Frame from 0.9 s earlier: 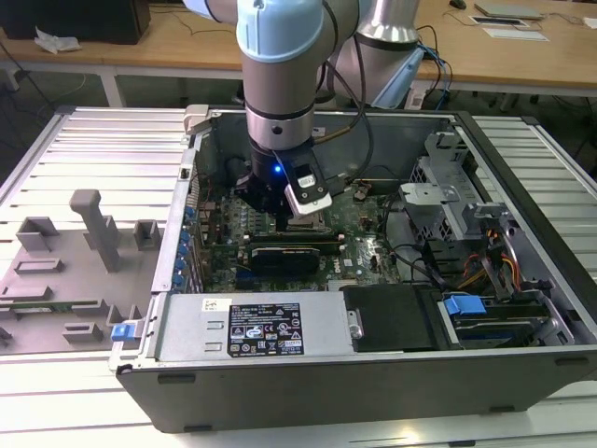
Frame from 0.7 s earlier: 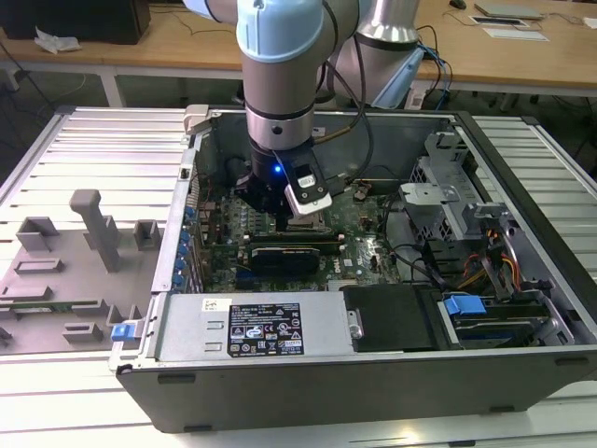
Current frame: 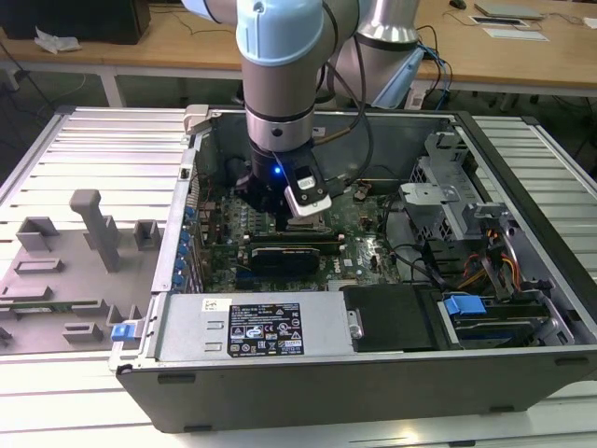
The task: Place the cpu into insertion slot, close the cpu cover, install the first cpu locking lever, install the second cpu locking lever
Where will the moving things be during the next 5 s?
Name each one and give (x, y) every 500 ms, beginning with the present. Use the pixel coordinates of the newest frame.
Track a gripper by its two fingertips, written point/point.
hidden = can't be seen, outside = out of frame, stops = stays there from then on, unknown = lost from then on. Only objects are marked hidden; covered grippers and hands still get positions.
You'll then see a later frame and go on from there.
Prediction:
gripper: (282, 226)/(282, 226) (281, 226)/(281, 226) (280, 227)/(280, 227) (277, 229)/(277, 229) (275, 228)/(275, 228) (274, 229)/(274, 229) stops

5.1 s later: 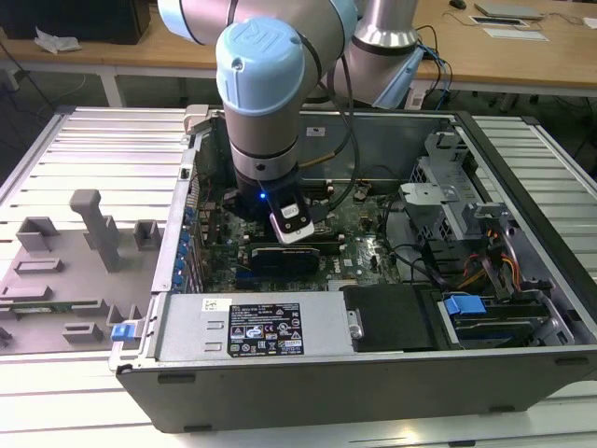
gripper: (271, 231)/(270, 231) (270, 231)/(270, 231) (270, 230)/(270, 230) (271, 221)/(270, 221) (273, 220)/(273, 220) (284, 222)/(284, 222) (296, 224)/(295, 224) (300, 220)/(300, 220) (302, 212)/(302, 212) (304, 208)/(303, 208) (304, 206)/(303, 206)

